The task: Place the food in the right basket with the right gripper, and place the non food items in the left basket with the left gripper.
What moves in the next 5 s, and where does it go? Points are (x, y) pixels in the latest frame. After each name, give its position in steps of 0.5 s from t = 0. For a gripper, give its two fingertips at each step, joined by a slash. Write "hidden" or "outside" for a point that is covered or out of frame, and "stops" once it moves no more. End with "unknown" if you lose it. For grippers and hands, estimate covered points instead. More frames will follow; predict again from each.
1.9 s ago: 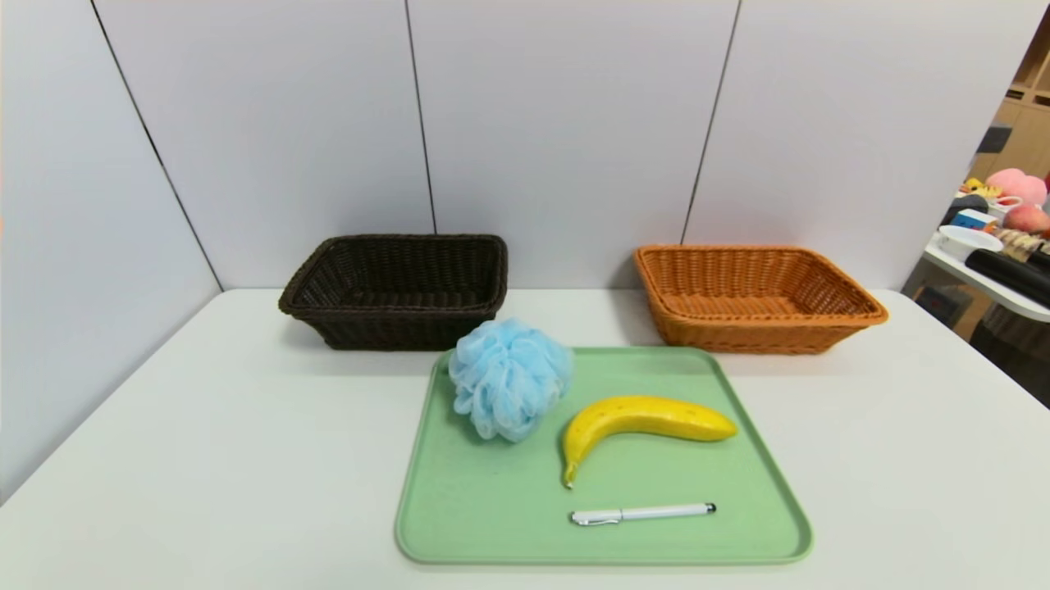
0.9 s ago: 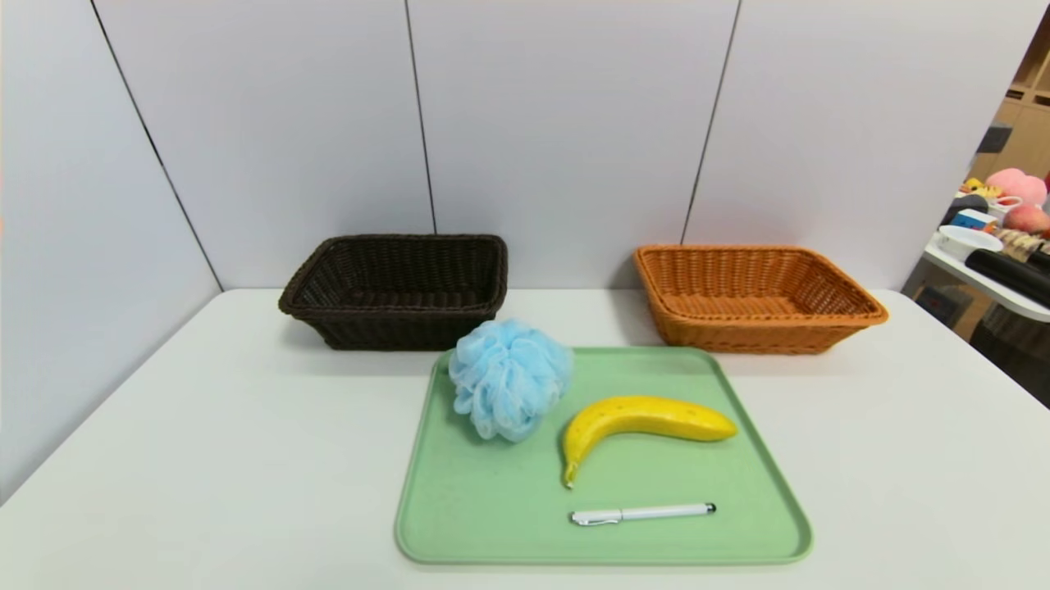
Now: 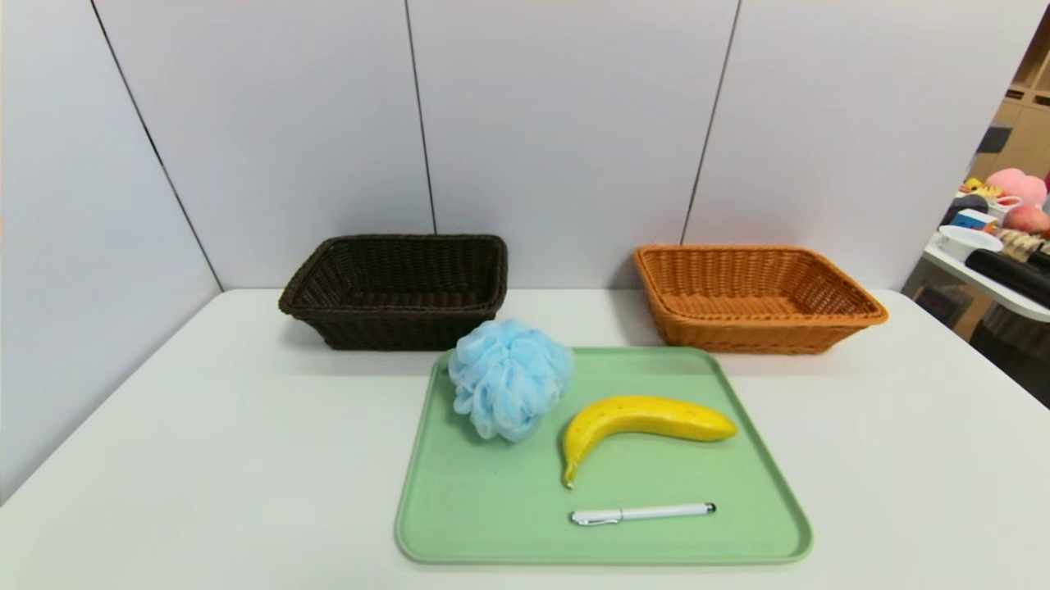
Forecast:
robot's left gripper: outside outside outside/(102, 349) (101, 314)/(197, 318) (142, 325)/(232, 331) (141, 328)/(231, 334) (138, 332)/(229, 340) (150, 334)/(239, 346) (165, 337)/(255, 353) stops
robot's right gripper: outside outside outside (989, 337)/outside (926, 347)/(1020, 320) (858, 344)/(939, 308) (768, 365)/(823, 302) (714, 366)/(755, 298) (698, 387)/(728, 315) (707, 397)/(730, 324) (716, 421)/(729, 340)

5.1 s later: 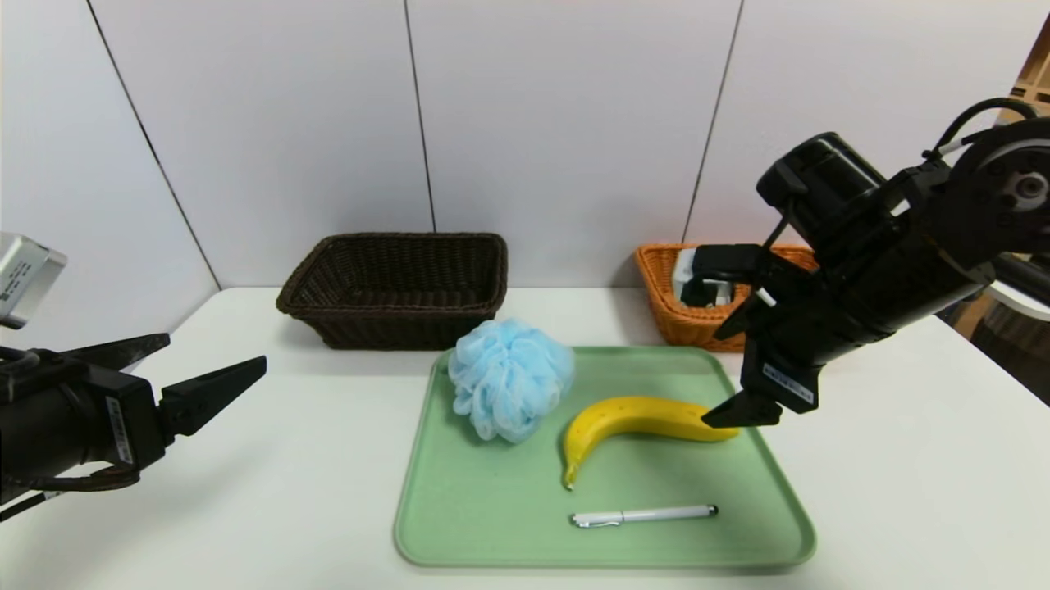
yellow banana: (640, 421) (640, 421) (640, 421) (640, 421) (640, 421) (640, 421) (639, 421) (635, 372) (655, 289) (702, 230) (738, 188)
robot's left gripper: (167, 341)/(259, 358) (159, 344)/(253, 362) (153, 356)/(248, 374) (153, 359)/(249, 378) (156, 360)/(251, 378) (159, 363)/(253, 382) (160, 366)/(255, 385) (162, 366)/(256, 384) (173, 365)/(266, 385) stops
robot's right gripper: (713, 421)/(724, 339) (669, 417)/(674, 337) (653, 438)/(651, 356) (651, 453)/(647, 372) (652, 462)/(648, 383) (654, 452)/(651, 399) (656, 435)/(654, 416) (635, 382)/(637, 363) (664, 308)/(669, 289) (703, 244)/(712, 227) (748, 205)/(761, 190)

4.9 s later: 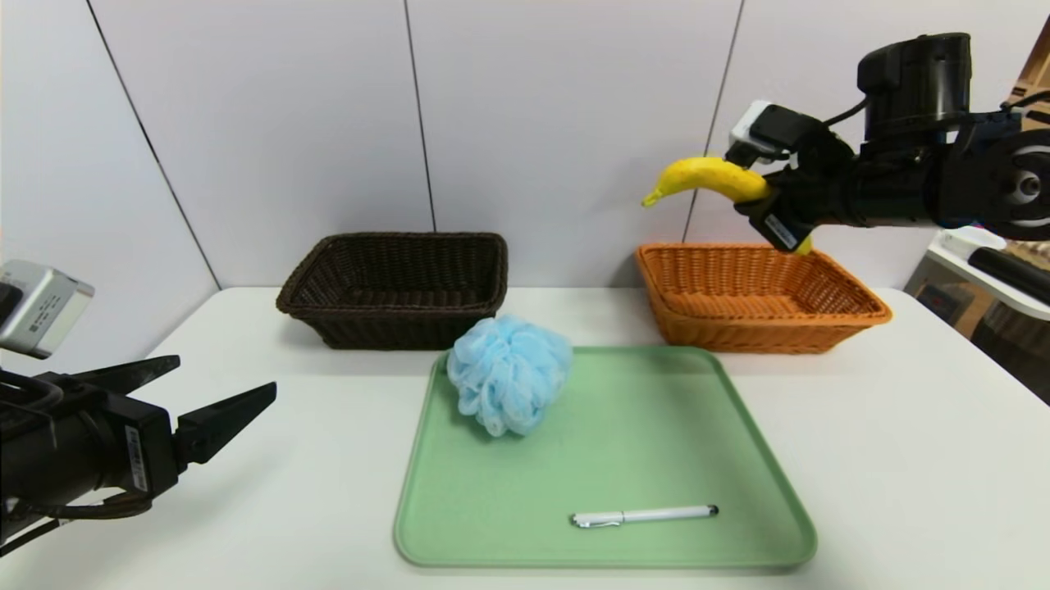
yellow banana: (733, 188) (768, 183) (778, 203) (789, 229) (784, 241) (777, 238) (766, 233) (753, 241) (745, 255) (747, 277) (748, 300)
robot's left gripper: (178, 363)/(270, 384) (177, 367)/(270, 389) (183, 372)/(274, 393) (187, 378)/(277, 401) (189, 383)/(279, 407) (191, 388)/(280, 411) (193, 393)/(282, 417) (198, 399)/(286, 423) (209, 398)/(295, 421) stops
robot's right gripper: (744, 207)/(756, 192) (779, 202)/(793, 189) (783, 224)/(799, 216) (793, 246)/(809, 238) (787, 265)/(803, 257) (783, 254)/(797, 245) (772, 247)/(785, 238) (754, 250)/(766, 242) (750, 261)/(762, 253) (748, 262)/(760, 254) (737, 269)/(771, 246)

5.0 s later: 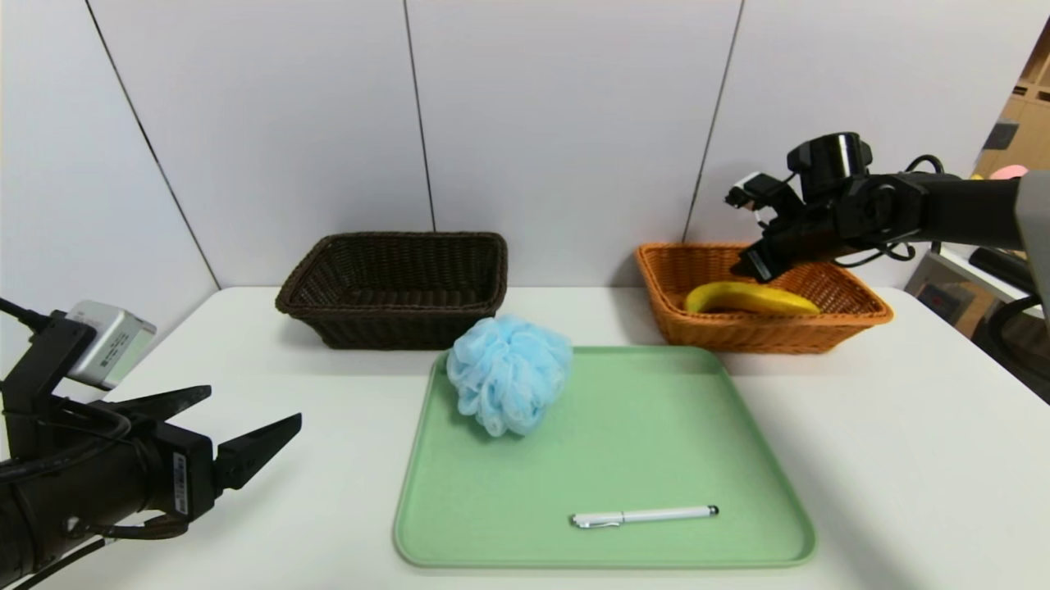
robot's left gripper: (209, 393)/(296, 416) (202, 389)/(290, 412) (201, 386)/(290, 409) (201, 386)/(289, 409) (217, 396)/(303, 425) (226, 393)/(311, 425) (227, 402)/(312, 434) (237, 403)/(320, 437) (313, 378)/(391, 420) (391, 372)/(467, 420) (436, 349)/(510, 389)
robot's right gripper: (737, 269)/(771, 246) (743, 272)/(788, 243) (786, 266)/(847, 230) (847, 319)/(928, 282) (918, 451)/(1009, 397) (939, 470)/(1034, 413) (874, 416)/(965, 373) (843, 407)/(931, 366) (829, 421)/(913, 375) (823, 429)/(904, 381) (822, 431)/(903, 382)

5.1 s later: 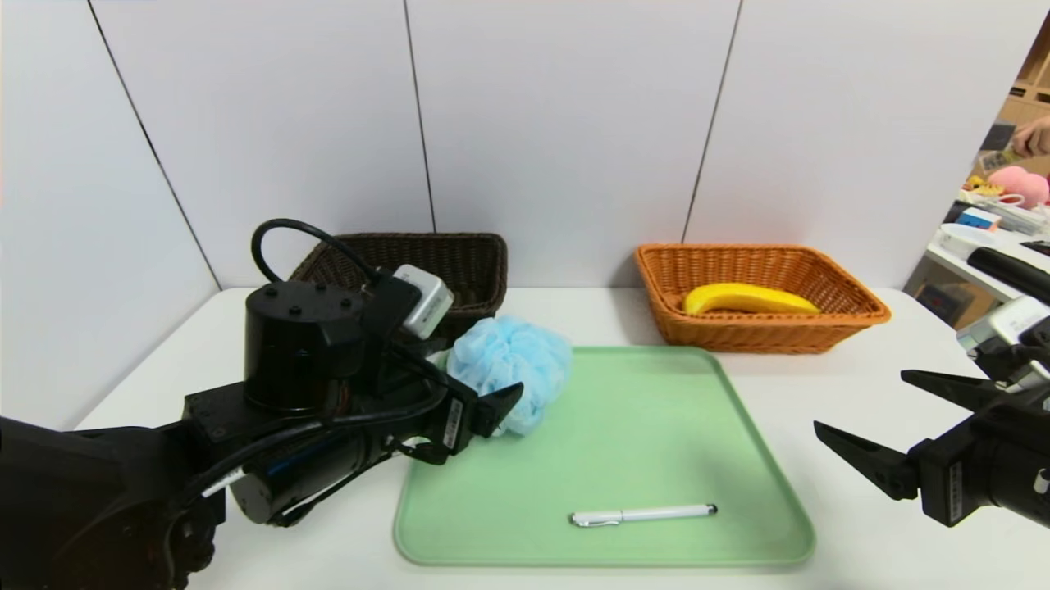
blue bath pouf: (509, 374) (509, 374) (509, 374) (512, 371) (516, 368) (520, 366) (532, 365) (550, 352) (552, 290) (506, 206) (440, 200)
robot's left gripper: (441, 346)/(515, 385) (470, 347)/(541, 386) (476, 358)/(545, 396) (476, 343)/(545, 378) (487, 357)/(531, 381) (506, 366)/(515, 371) (515, 371)/(525, 377) (526, 356)/(537, 363) (527, 296)/(539, 302) (477, 201)/(489, 206) (397, 174)/(408, 176)
robot's right gripper: (822, 431)/(904, 382) (827, 431)/(910, 381) (835, 437)/(918, 386) (836, 442)/(919, 389) (836, 447)/(918, 393) (834, 450)/(916, 395) (831, 455)/(912, 398) (832, 460)/(912, 401) (831, 467)/(911, 406) (833, 472)/(912, 410) (833, 475)/(912, 412)

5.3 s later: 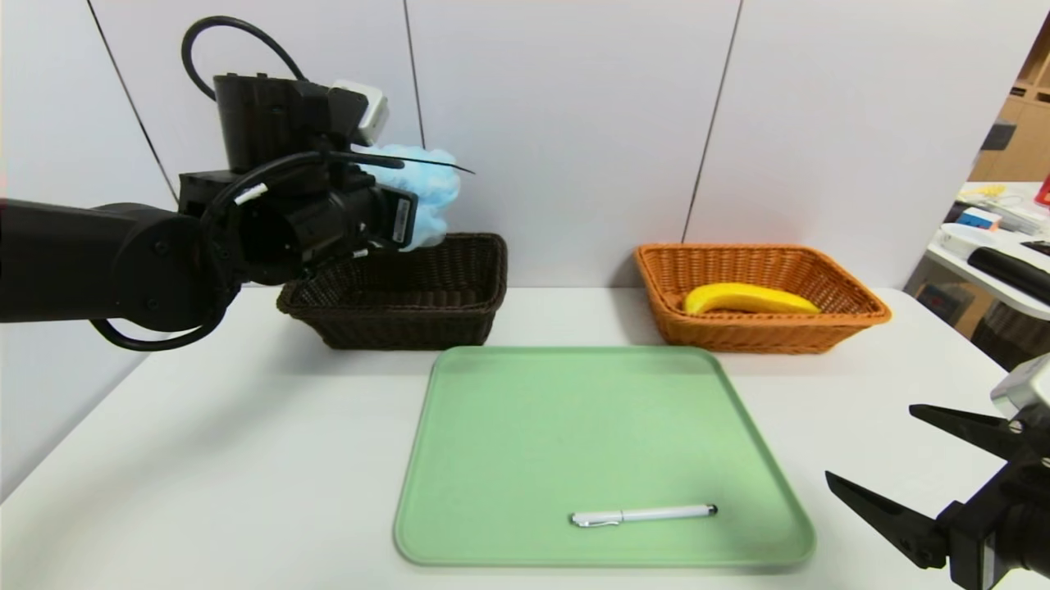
blue bath pouf: (405, 197) (397, 226) (393, 252) (391, 262) (393, 256) (394, 256) (389, 275) (384, 287) (382, 288) (382, 288) hidden
robot's left gripper: (387, 191)/(397, 194) (377, 215)/(386, 218) (371, 241)/(380, 243) (379, 253)/(387, 255) (380, 246)/(389, 248) (380, 245)/(389, 247) (363, 239)/(408, 251) (361, 215)/(421, 236) (387, 198)/(453, 230) (446, 224)/(511, 277) (492, 276)/(548, 353)

